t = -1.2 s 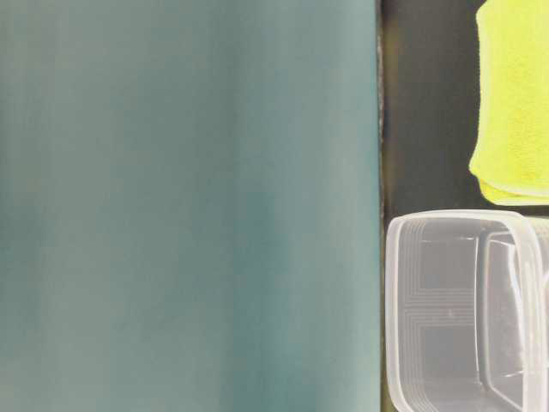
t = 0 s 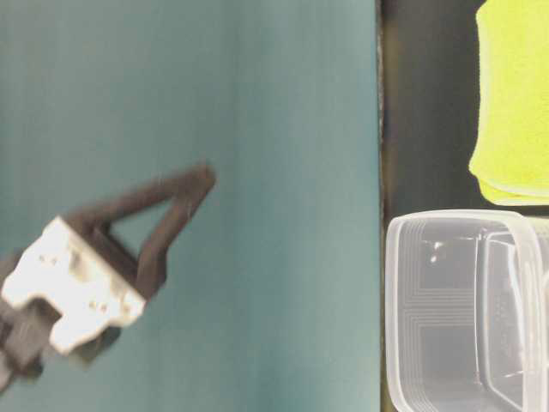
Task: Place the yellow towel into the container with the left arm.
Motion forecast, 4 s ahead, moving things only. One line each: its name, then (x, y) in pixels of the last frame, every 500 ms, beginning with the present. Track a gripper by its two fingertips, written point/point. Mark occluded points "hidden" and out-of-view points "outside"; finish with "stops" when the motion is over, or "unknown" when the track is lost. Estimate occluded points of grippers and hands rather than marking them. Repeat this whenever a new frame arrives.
yellow towel: (520, 101) (520, 101) (521, 101) (522, 101) (433, 157) (293, 272) (358, 316) (450, 316) (503, 316)
robot gripper: (213, 178)/(207, 167) (379, 83)/(375, 72) (534, 74)/(532, 60) (547, 73)/(546, 62) (433, 142)/(428, 135) (252, 276)/(244, 270) (300, 326)/(290, 314) (316, 335)/(297, 312) (324, 340)/(301, 311)

